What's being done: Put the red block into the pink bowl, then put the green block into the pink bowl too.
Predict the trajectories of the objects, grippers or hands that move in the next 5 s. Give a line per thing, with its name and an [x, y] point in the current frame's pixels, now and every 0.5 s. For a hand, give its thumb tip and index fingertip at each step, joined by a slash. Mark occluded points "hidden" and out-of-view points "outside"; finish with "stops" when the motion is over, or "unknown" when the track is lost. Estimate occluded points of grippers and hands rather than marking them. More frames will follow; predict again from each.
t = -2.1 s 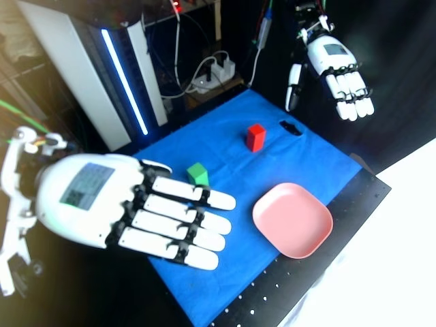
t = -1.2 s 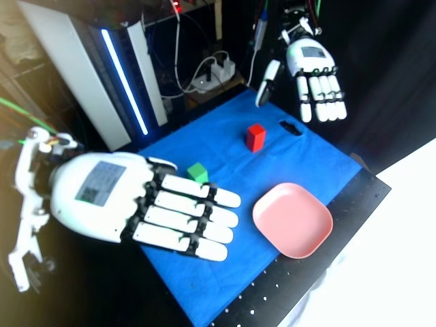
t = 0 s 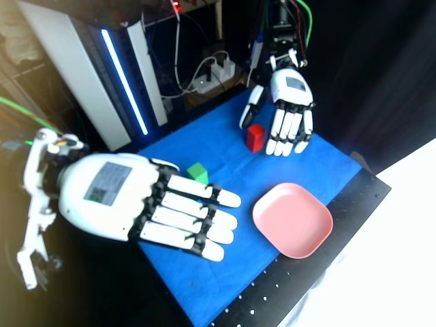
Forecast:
red block: [256, 138] [256, 137] [255, 137] [262, 138] [286, 136] [308, 139] [317, 147] [314, 160] [309, 174] [310, 185] [309, 188]
left robot hand: [178, 170]/[239, 202] [179, 170]/[240, 202] [179, 168]/[239, 204] [181, 170]/[240, 204] [183, 172]/[243, 200] [188, 166]/[250, 195] [197, 158]/[260, 185] [204, 153]/[266, 181] [206, 152]/[267, 179] [207, 149]/[269, 176] [208, 149]/[270, 173]
right robot hand: [242, 127]/[269, 153] [247, 129]/[265, 152] [251, 125]/[258, 147] [260, 126]/[264, 147] [281, 123]/[290, 146] [301, 124]/[315, 149] [308, 130]/[325, 158] [305, 142]/[322, 172] [302, 157]/[317, 187] [304, 170]/[316, 200] [303, 174]/[316, 202]

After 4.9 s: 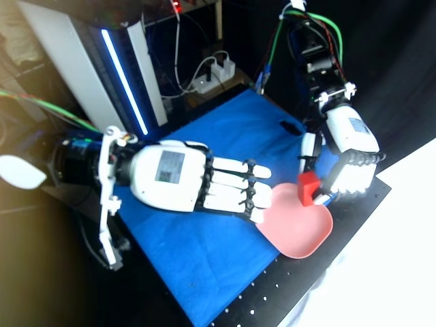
red block: [309, 188] [308, 190] [299, 214] [296, 224] stops
left robot hand: [208, 149]/[270, 174] [209, 149]/[270, 172] [209, 149]/[271, 174] [206, 149]/[263, 173] [199, 150]/[249, 171] [194, 153]/[230, 175] [192, 157]/[211, 175] [194, 158]/[209, 174] [199, 157]/[215, 173] [205, 158]/[222, 174] [220, 159]/[238, 176]
right robot hand: [303, 174]/[316, 202] [302, 174]/[317, 202] [298, 181]/[325, 209] [299, 180]/[328, 207] [303, 174]/[329, 198] [309, 169]/[335, 191] [306, 169]/[332, 191] [307, 170]/[331, 191] [306, 170]/[329, 191] [302, 170]/[319, 186] [298, 170]/[303, 176]

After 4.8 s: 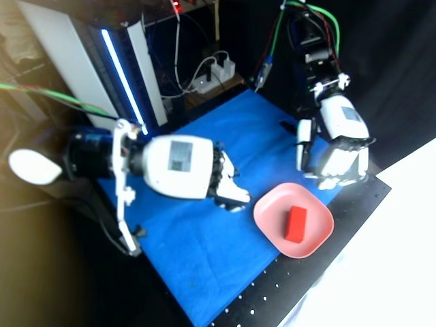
left robot hand: [214, 157]/[232, 174] [234, 165]/[253, 182] [244, 178]/[263, 196] [255, 185]/[274, 203] [266, 189]/[285, 206] [272, 198]/[291, 215] [281, 196]/[299, 212] [284, 191]/[302, 206] [280, 194]/[298, 207] [277, 191]/[302, 209] [272, 183]/[302, 206]
right robot hand: [300, 170]/[306, 176] [292, 170]/[296, 175] [279, 168]/[282, 174] [271, 159]/[275, 163] [254, 128]/[269, 142] [244, 103]/[259, 109] [243, 100]/[256, 103] [238, 104]/[250, 108] [235, 106]/[245, 112] [236, 107]/[248, 116] [250, 112]/[268, 119]

